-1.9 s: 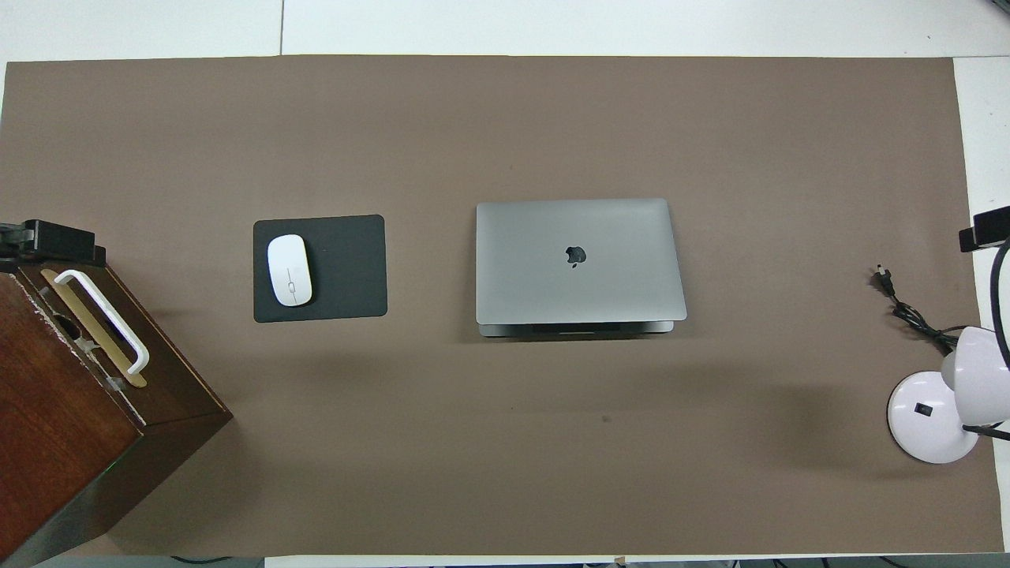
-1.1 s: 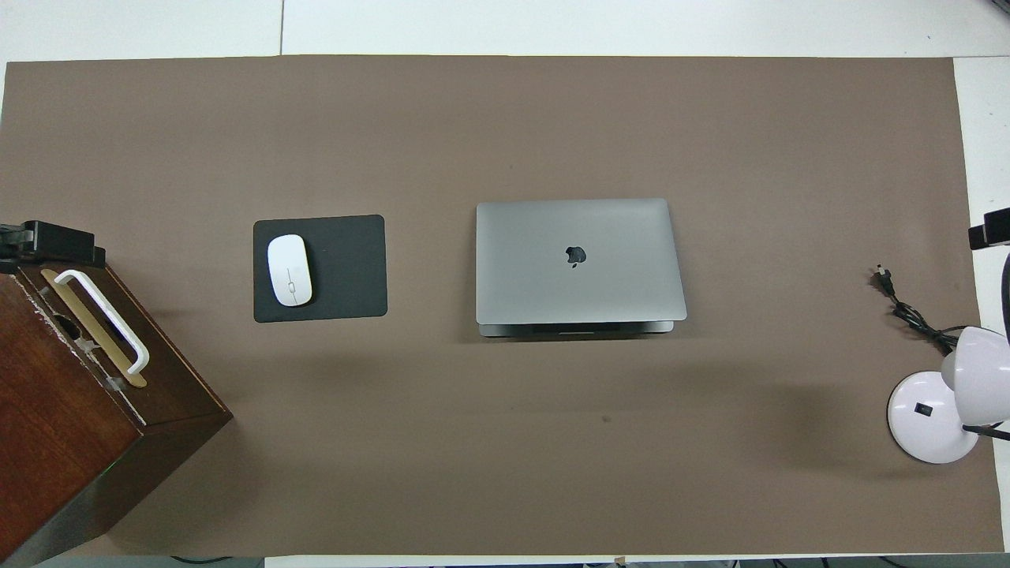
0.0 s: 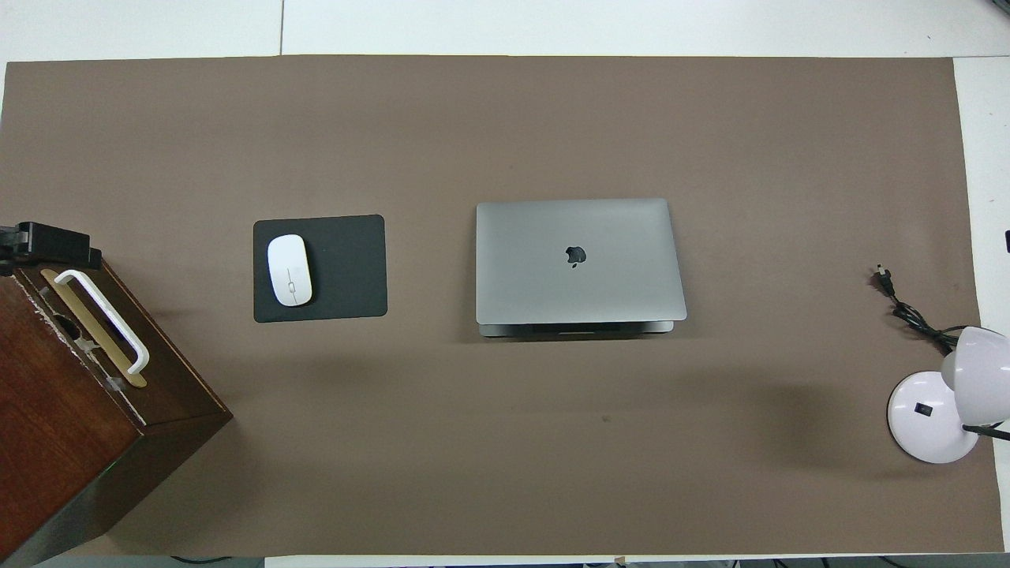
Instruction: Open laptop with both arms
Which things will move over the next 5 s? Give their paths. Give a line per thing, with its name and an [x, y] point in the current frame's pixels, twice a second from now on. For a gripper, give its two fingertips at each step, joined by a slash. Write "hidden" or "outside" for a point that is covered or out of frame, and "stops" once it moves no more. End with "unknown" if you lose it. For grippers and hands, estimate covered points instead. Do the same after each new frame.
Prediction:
robot's left gripper: [91, 259]/[7, 265] [80, 264]/[36, 268] [63, 262]/[62, 262] [67, 224]/[66, 224] [159, 219]/[158, 219] [240, 256]/[239, 256] [327, 288]/[327, 288] [407, 314]/[407, 314] [460, 347]/[459, 347] [485, 354]/[484, 354] [495, 332]/[494, 332]
robot's right gripper: outside outside outside outside outside/[944, 229] [903, 234]/[854, 219] [746, 257]/[715, 222] [651, 297]/[636, 241] [615, 352]/[605, 293] [606, 385]/[594, 328] [628, 368]/[614, 314]

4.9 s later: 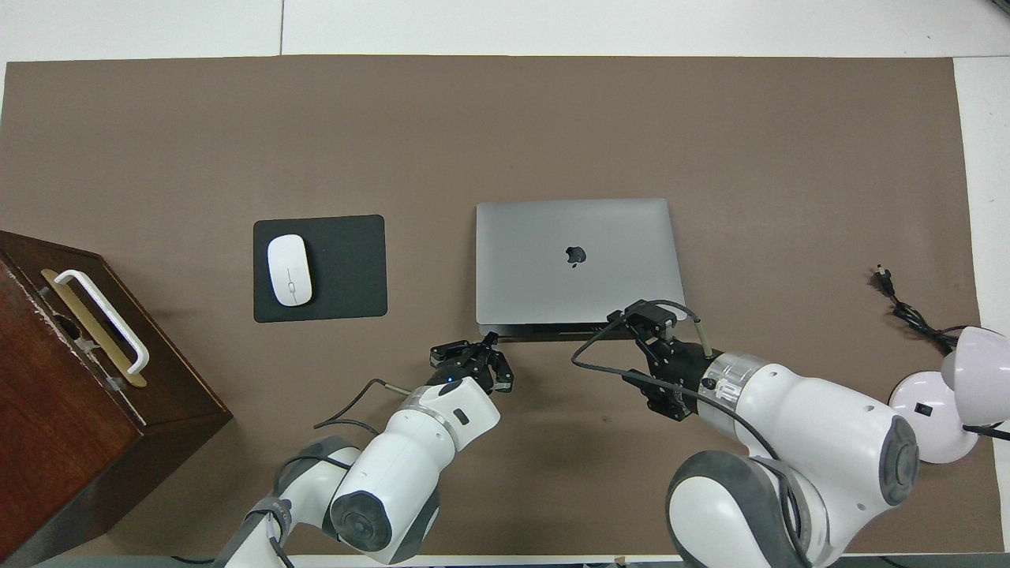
robot's right gripper: [626, 371]/[612, 317] [627, 360]/[612, 308] [630, 344]/[615, 293] [633, 324]/[619, 273] [634, 322]/[619, 271] [631, 325]/[617, 274] [621, 336]/[604, 286] [627, 327]/[610, 277] [628, 314]/[612, 264] [630, 298]/[616, 248] [633, 270]/[623, 217]

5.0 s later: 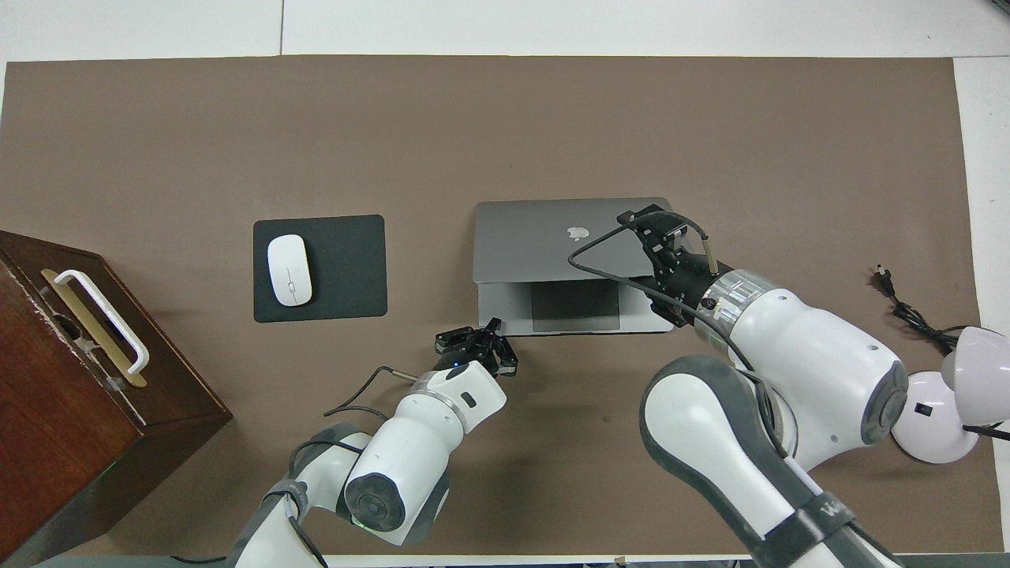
robot's left gripper: [497, 321]/[497, 321] [497, 321]/[496, 321] [497, 321]/[496, 321] [497, 321]/[496, 321] [497, 321]/[496, 321] [497, 321]/[496, 321] [497, 321]/[496, 321] [497, 321]/[496, 321] [482, 305]/[482, 305] [477, 299]/[477, 299] [459, 302]/[458, 302]
robot's right gripper: [633, 271]/[623, 217] [643, 242]/[640, 187] [655, 223]/[655, 166] [653, 197]/[660, 136] [667, 175]/[677, 111] [676, 163]/[689, 98] [679, 120]/[696, 49] [690, 85]/[704, 13] outside outside outside

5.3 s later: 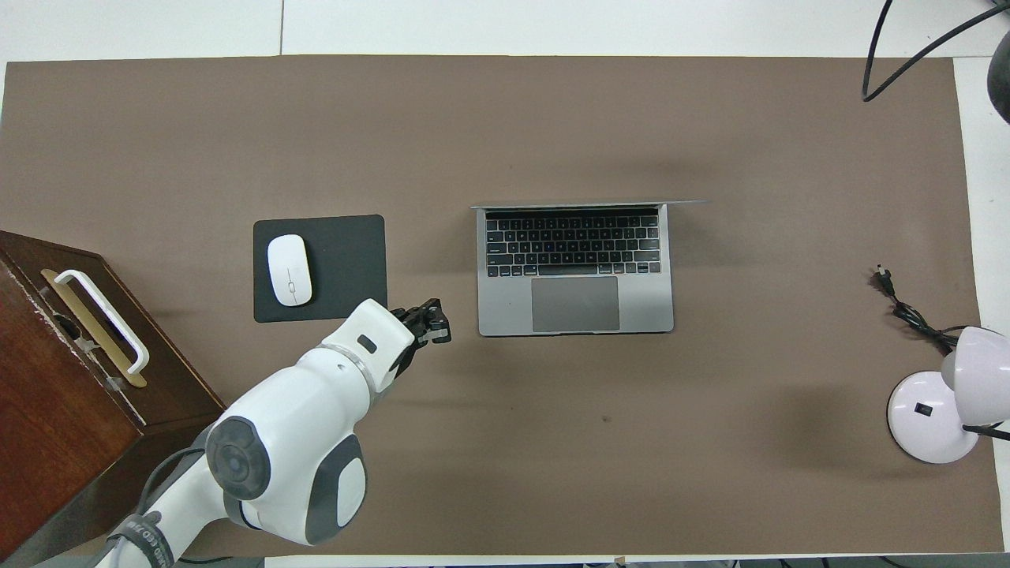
robot's left gripper: [437, 302]/[437, 302] [382, 302]/[348, 304] [287, 297]/[218, 300] [140, 307]/[64, 302] [59, 303]/outside [32, 281]/outside [56, 249]/outside [73, 237]/outside [73, 225]/outside [74, 232]/outside [72, 242]/outside
robot's right gripper: outside [956, 1]/[883, 16] [957, 106]/[880, 101] [959, 210]/[875, 200] [960, 275]/[875, 264] [971, 269]/[885, 259] [984, 266]/[894, 256] [974, 263]/[884, 255] [946, 252]/[856, 247] [936, 247]/[844, 245] [943, 243]/[852, 240]

